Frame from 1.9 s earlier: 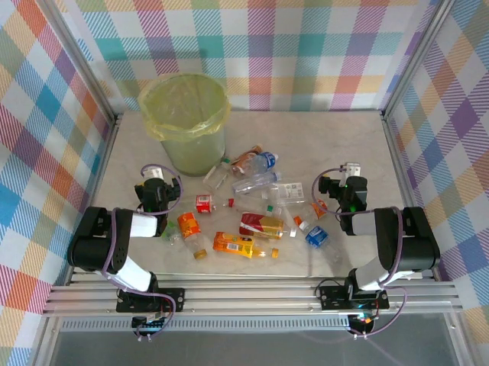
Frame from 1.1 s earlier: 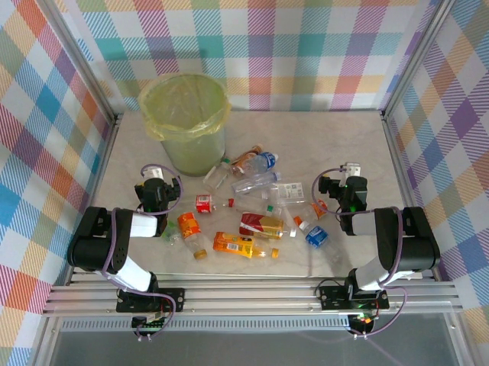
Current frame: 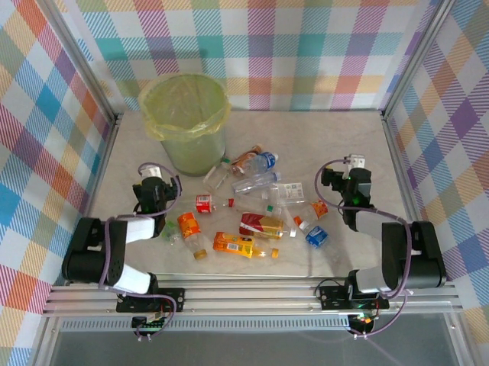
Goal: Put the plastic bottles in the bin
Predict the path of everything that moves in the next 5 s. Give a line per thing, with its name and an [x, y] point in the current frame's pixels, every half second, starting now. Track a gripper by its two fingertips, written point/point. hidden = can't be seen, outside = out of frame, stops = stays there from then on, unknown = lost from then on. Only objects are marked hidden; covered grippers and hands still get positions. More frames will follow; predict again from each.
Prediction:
clear bottle with green label: [166, 230] [166, 230] [166, 230] [166, 230] [166, 230] [164, 230] [154, 220] [149, 178] [157, 106] [173, 84] [184, 99]
robot's left gripper: [145, 182]/[171, 177] [127, 181]/[154, 168] [131, 220]/[151, 199] [142, 236]/[161, 215] [147, 236]/[167, 216] [151, 238]/[167, 223] [146, 231]/[156, 221] [126, 182]/[136, 171] [144, 98]/[156, 90] [172, 78]/[183, 72] [185, 102]/[197, 100]
robot's right gripper: [330, 167]/[356, 170] [339, 165]/[366, 171] [339, 164]/[367, 171] [339, 168]/[366, 175] stops

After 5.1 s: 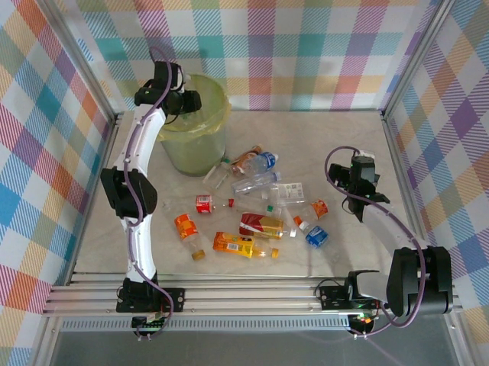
clear bottle with green label: [186, 103] [181, 117] hidden hidden hidden hidden hidden hidden hidden hidden hidden
robot's left gripper: [183, 105]/[195, 103] [174, 124]/[187, 122] [166, 131]/[178, 130] [159, 130]/[172, 128] [167, 135]/[184, 133] [166, 121]/[189, 118] [149, 109]/[177, 100] [137, 175]/[164, 160] [160, 227]/[181, 210] [172, 234]/[194, 219] [174, 236]/[193, 223]

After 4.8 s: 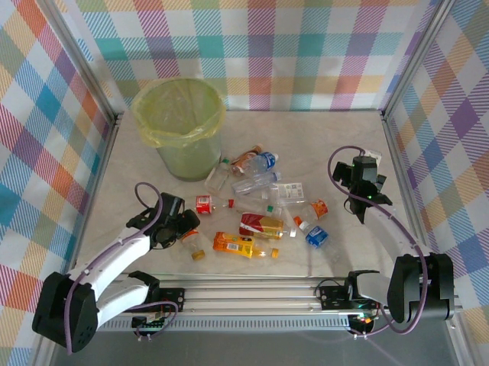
orange-label bottle with gold cap: [188, 235] [185, 232] [171, 208] [157, 174] [146, 105] [159, 78] [173, 84] [182, 94] [185, 102] [184, 110] [185, 116]
robot's left gripper: [174, 235]/[193, 222] [176, 234]/[190, 225] [164, 221]/[177, 212] [143, 173]/[158, 164] [123, 90]/[140, 81] [150, 74]/[164, 67] [166, 78]/[179, 72] [179, 91]/[192, 87] [181, 96]/[195, 93] [181, 105]/[195, 102] [181, 118]/[195, 115]
robot's right gripper: [344, 167]/[372, 175] [344, 167]/[371, 175] [344, 167]/[371, 175] [343, 163]/[371, 173] [344, 150]/[371, 162] [339, 154]/[367, 166] [336, 155]/[364, 166] [335, 158]/[363, 169] [335, 157]/[364, 168] [332, 156]/[360, 167] [330, 159]/[358, 170]

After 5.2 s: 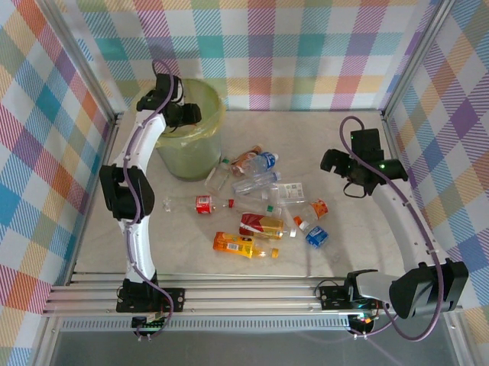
yellow-orange bottle with yellow cap: [243, 246] [243, 246] [243, 246] [243, 246] [243, 246] [243, 246] [243, 246] [240, 251] [238, 252] [233, 242] [236, 197]
robot's left gripper: [183, 119]/[196, 117] [181, 120]/[202, 116] [171, 105]/[197, 99] [155, 118]/[183, 109] [141, 178]/[165, 162] [137, 198]/[159, 179] [137, 198]/[159, 179] [137, 198]/[158, 179] [137, 197]/[158, 178] [138, 197]/[160, 179] [158, 188]/[179, 174]
robot's right gripper: [329, 162]/[357, 173] [325, 171]/[353, 181] [300, 183]/[328, 183] [262, 230]/[285, 213] [252, 252]/[268, 232] [246, 256]/[261, 237] [244, 258]/[257, 239] [243, 263]/[255, 244] [241, 265]/[252, 248] [236, 255]/[244, 242] [232, 212]/[243, 202]

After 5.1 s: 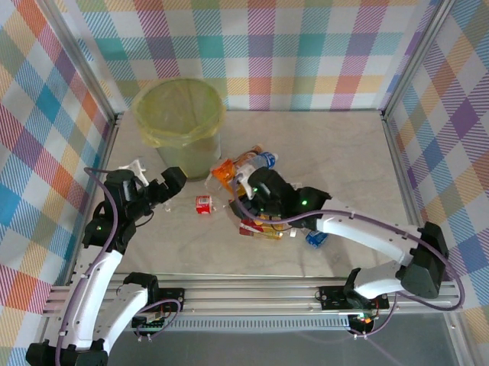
yellow-orange bottle with yellow cap: [237, 188] [238, 175] [232, 175] [226, 166] [219, 151] [192, 96] [172, 73] [179, 98] [185, 108] [190, 117] hidden
robot's left gripper: [163, 185]/[183, 172] [202, 170]/[215, 170] [221, 165]/[236, 169] [225, 160]/[234, 162] [216, 142]/[227, 143] [182, 78]/[195, 77] [163, 56]/[177, 57] [173, 82]/[187, 86] [177, 96]/[192, 102] [176, 101]/[195, 110] [176, 99]/[200, 110]
robot's right gripper: [233, 203]/[245, 193] [229, 189]/[241, 181] [222, 189]/[233, 181] [220, 191]/[231, 183] [231, 187]/[254, 175] [277, 174]/[308, 173] [303, 176]/[334, 182] [320, 183]/[350, 194] [328, 199]/[354, 213] [324, 208]/[350, 222] [320, 213]/[346, 227]

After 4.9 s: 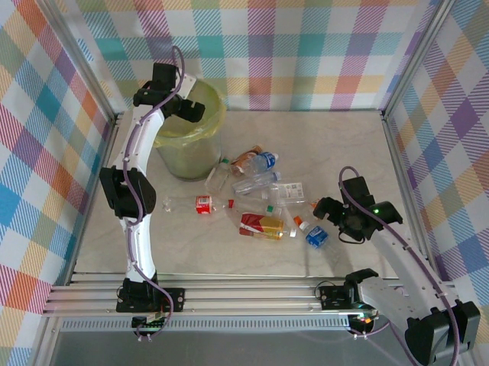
blue-label bottle with white cap: [322, 242] [322, 242] [322, 242] [322, 242] [322, 246] [320, 245] [321, 239] [300, 200] [271, 180] [266, 174] [264, 172]
robot's left gripper: [175, 100]/[198, 111] [180, 84]/[208, 99] [218, 151]/[243, 169] [225, 165]/[250, 183] [224, 164]/[249, 181] [223, 163]/[248, 180] [216, 162]/[244, 174] [218, 154]/[246, 159] [244, 149]/[265, 155] [259, 146]/[272, 151] [263, 145]/[268, 148]
robot's right gripper: [321, 212]/[346, 227] [319, 217]/[345, 231] [315, 225]/[341, 238] [311, 231]/[337, 245] [310, 239]/[335, 253] [310, 243]/[329, 252] [313, 235]/[326, 242] [291, 201]/[302, 201] [263, 182]/[272, 176] [255, 179]/[263, 172] [253, 178]/[264, 171]

